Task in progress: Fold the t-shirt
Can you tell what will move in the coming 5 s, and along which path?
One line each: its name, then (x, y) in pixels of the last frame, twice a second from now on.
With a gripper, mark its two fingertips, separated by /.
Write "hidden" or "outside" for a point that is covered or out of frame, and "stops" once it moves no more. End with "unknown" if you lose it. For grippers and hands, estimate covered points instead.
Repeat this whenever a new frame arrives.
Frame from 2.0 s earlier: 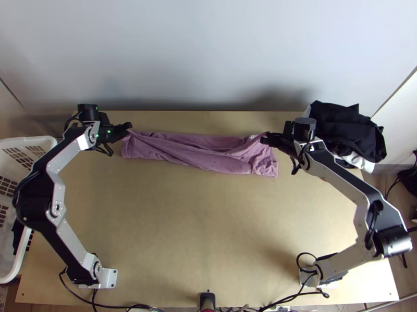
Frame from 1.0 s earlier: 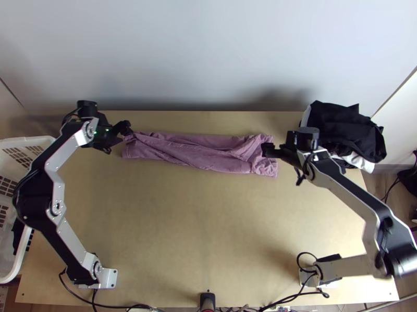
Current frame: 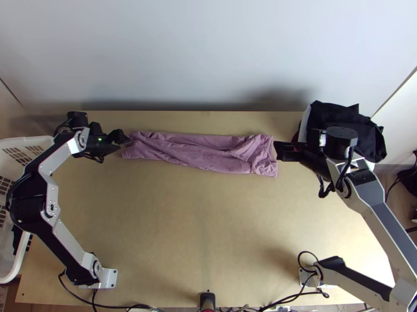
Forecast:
pink t-shirt: (206, 153) (206, 153) (210, 153) (198, 156) (188, 159) (192, 160) (200, 160) (208, 160) stops
robot's left gripper: (121, 149)/(131, 141) (130, 154)/(140, 147) (146, 153)/(147, 153) (127, 158)/(128, 158) (101, 172)/(102, 172) (119, 154)/(119, 154) (179, 153)/(179, 153) (216, 158)/(216, 158) (232, 156)/(239, 156) (225, 144)/(245, 142) (188, 133)/(208, 131)
robot's right gripper: (272, 141)/(295, 143) (276, 139)/(299, 140) (279, 139)/(302, 140) (281, 142)/(304, 143) (281, 146)/(304, 148) (280, 150)/(303, 151) (286, 158)/(308, 159) (291, 168)/(312, 171) (293, 173)/(314, 177) (294, 179)/(314, 183) (280, 190)/(299, 192)

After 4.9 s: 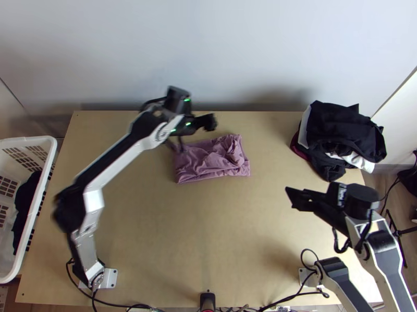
pink t-shirt: (210, 159) (210, 159) (210, 159) (210, 159) (210, 159) (209, 157) (219, 150) (258, 125) (300, 103) (326, 109) (348, 114)
robot's left gripper: (199, 129)/(218, 126) (147, 146)/(167, 146) (122, 157)/(142, 155) (107, 158)/(128, 154) (99, 159)/(120, 155) (93, 161)/(114, 157) (88, 162)/(109, 157) (91, 163)/(112, 158) (97, 164)/(117, 159) stops
robot's right gripper: (284, 188)/(303, 190) (261, 199)/(279, 200) (236, 190)/(252, 192) (227, 177)/(243, 181) (223, 162)/(239, 166) (228, 156)/(229, 156) (235, 140)/(236, 140) (270, 108)/(272, 108) (332, 74)/(334, 74) (379, 93)/(380, 94) (370, 124)/(371, 125)

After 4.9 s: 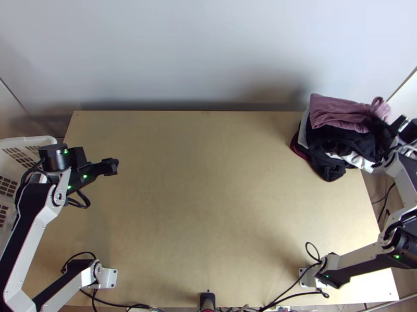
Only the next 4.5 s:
robot's left gripper: (99, 166)/(119, 162) (98, 169)/(118, 164) (96, 169)/(117, 165) (89, 176)/(110, 171) (86, 181)/(107, 178) (90, 179)/(111, 178) (99, 192)/(121, 193) (93, 194)/(115, 194) stops
robot's right gripper: (373, 118)/(374, 119) (363, 131)/(378, 140) (367, 123)/(389, 134) (337, 139)/(362, 143) (319, 173)/(342, 177) (306, 183)/(328, 183) (289, 195)/(311, 192) stops

